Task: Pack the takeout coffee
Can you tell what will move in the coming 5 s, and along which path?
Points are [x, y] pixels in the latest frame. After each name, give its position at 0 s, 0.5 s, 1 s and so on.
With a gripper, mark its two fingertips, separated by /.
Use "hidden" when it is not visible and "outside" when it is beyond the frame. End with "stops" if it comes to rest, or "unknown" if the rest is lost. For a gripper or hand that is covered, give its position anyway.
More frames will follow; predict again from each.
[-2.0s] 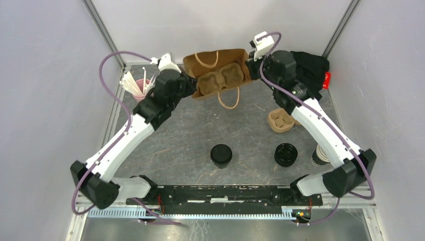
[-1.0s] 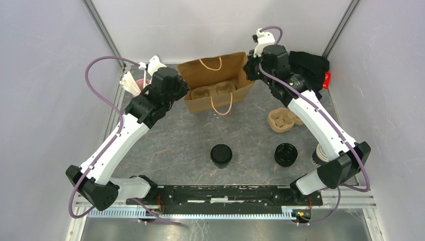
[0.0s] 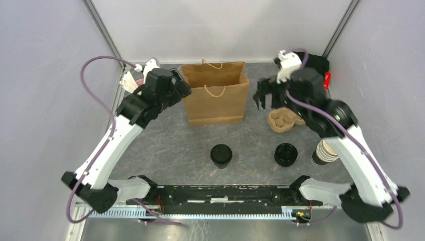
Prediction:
black lidded coffee cup: [221, 156] [221, 156] [221, 156] [221, 156] [221, 156] [221, 155] [222, 150] [224, 146] [245, 130] [271, 100] [272, 78]
robot's left gripper: [173, 97]/[189, 87] [156, 110]/[171, 99] [160, 124]/[173, 113] [162, 122]/[175, 110] [163, 121]/[176, 110] [164, 120]/[177, 109] [165, 120]/[178, 108] [165, 119]/[179, 107] [170, 95]/[187, 84] [175, 82]/[194, 75] [184, 82]/[198, 78]
robot's right gripper: [254, 95]/[275, 88] [249, 154]/[264, 145] [218, 160]/[232, 146] [216, 159]/[230, 144] [215, 157]/[228, 144] [215, 159]/[226, 146] [216, 159]/[226, 147] [218, 154]/[228, 143] [242, 138]/[255, 126] [266, 110]/[283, 98] [268, 86]/[289, 74]

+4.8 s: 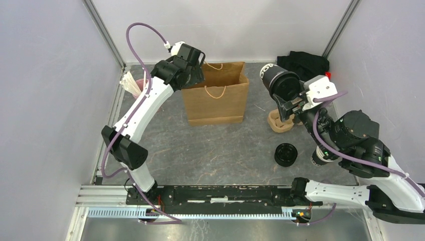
brown paper bag: [215, 93] [215, 93] [208, 104] [205, 109] [204, 116] [203, 120] [205, 119] [208, 123] [208, 127] [207, 131] [206, 133]
black lidded coffee cup: [280, 81] [255, 74] [232, 87] [229, 108] [221, 126] [207, 128] [204, 123] [204, 124] [205, 129] stops
robot's left gripper: [181, 84]/[198, 79] [189, 80]/[191, 80] [182, 89]/[182, 89] [175, 101]/[175, 101] [174, 108]/[174, 108] [176, 109]/[176, 109] [179, 112]/[179, 112] [181, 115]/[181, 115] [179, 116]/[179, 116] [181, 119]/[181, 119] [178, 123]/[178, 123]
robot's right gripper: [274, 92]/[294, 81] [249, 86]/[267, 73] [231, 95]/[245, 78] [233, 120]/[240, 98] [226, 142]/[226, 121] [210, 134]/[210, 114] [205, 129]/[207, 110] [202, 129]/[202, 111] [207, 140]/[207, 123] [208, 140]/[209, 123] [203, 137]/[204, 121]

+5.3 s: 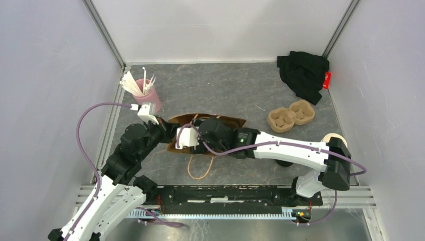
brown paper bag: [205, 134] [206, 136] [205, 136] [198, 128] [198, 123] stops
black lidded coffee cup: [202, 132] [201, 133] [199, 133] [196, 127] [197, 122] [194, 123] hidden hidden hidden hidden hidden
robot's left gripper: [180, 124]/[180, 124] [176, 125]/[179, 125] [170, 122]/[177, 122] [170, 116]/[170, 116] [171, 116]/[171, 116] [172, 119]/[172, 119] stops
robot's right gripper: [201, 138]/[202, 122] [202, 141]/[203, 126] [200, 142]/[201, 127] [197, 137]/[199, 121] [197, 130]/[199, 115] [195, 128]/[195, 113] [194, 127]/[192, 112] [195, 127]/[193, 112] [200, 127]/[198, 113] [205, 127]/[203, 113] [214, 124]/[212, 109]

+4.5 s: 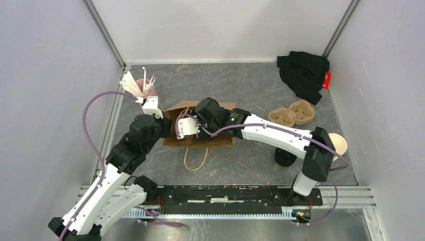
robot's right gripper: [205, 127]/[203, 113] [215, 124]/[212, 109] [219, 120]/[216, 106] [215, 116]/[212, 102] [214, 117]/[210, 104] [210, 117]/[207, 104] [211, 118]/[210, 104] [209, 124]/[206, 110] [204, 120]/[202, 106] [201, 126]/[199, 110] [198, 129]/[196, 115]

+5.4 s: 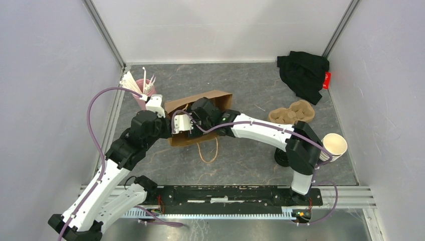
robot's left gripper: [173, 123]/[173, 123] [173, 123]/[173, 123] [173, 123]/[173, 123] [173, 123]/[173, 123] [173, 123]/[173, 123] [175, 123]/[175, 123] [178, 125]/[178, 125] [180, 125]/[180, 125] [178, 127]/[178, 127] [170, 119]/[176, 119] [158, 111]/[169, 110]
robot's right gripper: [198, 124]/[196, 110] [208, 116]/[207, 101] [207, 116]/[205, 102] [206, 117]/[204, 103] [204, 116]/[202, 102] [203, 117]/[202, 103] [205, 121]/[203, 107] [209, 127]/[208, 113] [211, 133]/[211, 119] [211, 133]/[212, 119] [214, 134]/[214, 120]

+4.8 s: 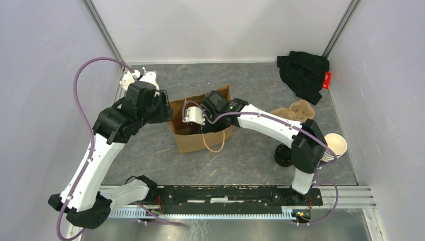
brown paper bag: [201, 120] [199, 119] [197, 119] [200, 121] [205, 119] [210, 116] stops
robot's left gripper: [161, 112]/[172, 111] [156, 110]/[167, 109] [152, 110]/[163, 109] [151, 110]/[162, 108] [152, 110]/[162, 109] [153, 108]/[164, 107] [157, 108]/[168, 107] [159, 106]/[170, 105] [157, 102]/[170, 101] [150, 86]/[172, 82] [148, 65]/[168, 58]
robot's right gripper: [213, 134]/[214, 120] [213, 132]/[213, 119] [210, 132]/[212, 118] [209, 136]/[213, 119] [208, 131]/[214, 112] [207, 123]/[216, 104] [205, 121]/[216, 103] [227, 80]/[249, 70] [247, 75]/[273, 70] [242, 79]/[266, 71] [256, 102]/[279, 90]

